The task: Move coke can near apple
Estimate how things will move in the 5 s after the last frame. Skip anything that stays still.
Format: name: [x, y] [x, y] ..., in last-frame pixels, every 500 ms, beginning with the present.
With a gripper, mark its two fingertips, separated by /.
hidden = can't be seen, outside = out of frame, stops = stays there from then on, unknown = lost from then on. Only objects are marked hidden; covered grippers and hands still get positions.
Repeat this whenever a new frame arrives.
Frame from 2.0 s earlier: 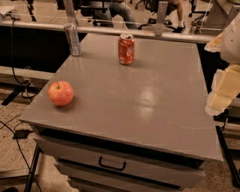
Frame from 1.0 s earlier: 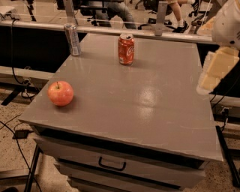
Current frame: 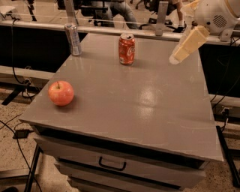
red Coca-Cola can: [126, 49] [126, 49] [126, 49] [126, 49] [126, 49] [126, 49] [126, 49] [126, 49] [125, 48] [123, 43] [121, 41]
robot gripper: [173, 61]/[181, 10] [169, 56]/[180, 7] [153, 42]/[168, 1] [141, 37]/[161, 5] [130, 40]/[155, 16] [123, 45]/[146, 23] [117, 49]/[140, 28] [116, 48]/[132, 34] [117, 45]/[127, 36] [116, 39]/[125, 29] [114, 37]/[124, 27]

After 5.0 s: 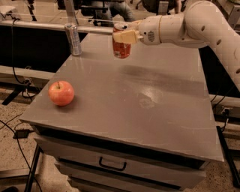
red Coca-Cola can: [121, 41] [118, 43] [103, 54] [91, 66] [89, 66] [83, 68] [79, 69] [76, 72] [75, 75] [78, 76] [78, 76]
robot gripper: [114, 37]/[124, 27] [110, 39]/[120, 29] [96, 50]/[105, 39] [83, 62]/[92, 50] [81, 62]/[90, 50] [75, 65]/[84, 52] [70, 66]/[79, 53] [68, 69]/[76, 54] [67, 73]/[74, 57] [75, 78]/[75, 52] [91, 74]/[91, 39]

